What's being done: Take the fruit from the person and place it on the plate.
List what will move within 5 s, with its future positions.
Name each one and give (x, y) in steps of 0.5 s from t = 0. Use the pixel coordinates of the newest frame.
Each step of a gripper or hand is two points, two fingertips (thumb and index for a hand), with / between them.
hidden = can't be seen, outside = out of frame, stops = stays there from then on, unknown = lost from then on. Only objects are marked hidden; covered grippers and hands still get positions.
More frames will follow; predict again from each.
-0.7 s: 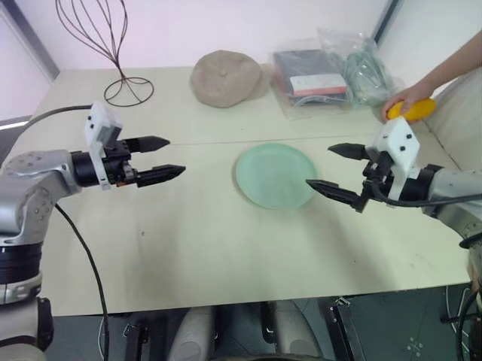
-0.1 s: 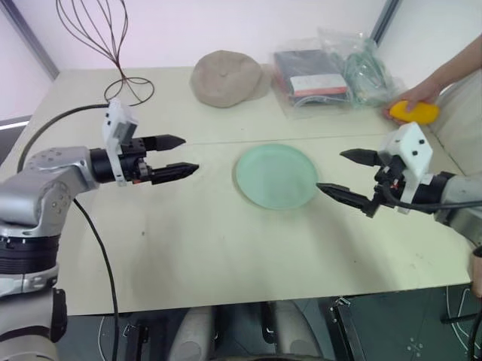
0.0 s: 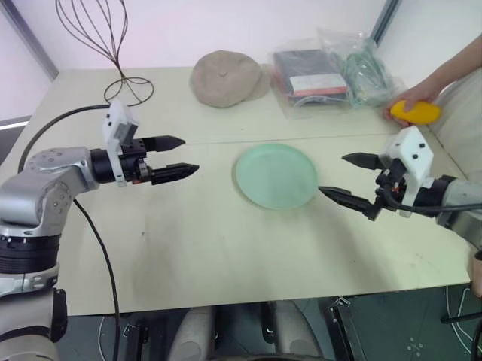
yellow mango: (416, 112) (368, 100) (320, 87) (286, 93) (280, 102) (282, 104) (281, 108) (279, 121) (281, 158) (279, 168) (277, 183)
right gripper: (341, 157)/(318, 187) (341, 154)/(317, 185) (341, 150)/(317, 182) (324, 129)/(298, 161) (300, 105)/(275, 138) (292, 103)/(266, 129) (286, 108)/(262, 129) (282, 123)/(261, 141) (285, 155)/(265, 168) (289, 160)/(266, 174) (311, 146)/(284, 165)
person's hand: (405, 110)/(386, 117) (353, 90)/(336, 97) (301, 71)/(286, 77) (272, 82)/(258, 82) (270, 93)/(255, 92) (274, 97)/(258, 95) (316, 101)/(307, 104) (371, 105)/(373, 116) (378, 105)/(380, 120) stops

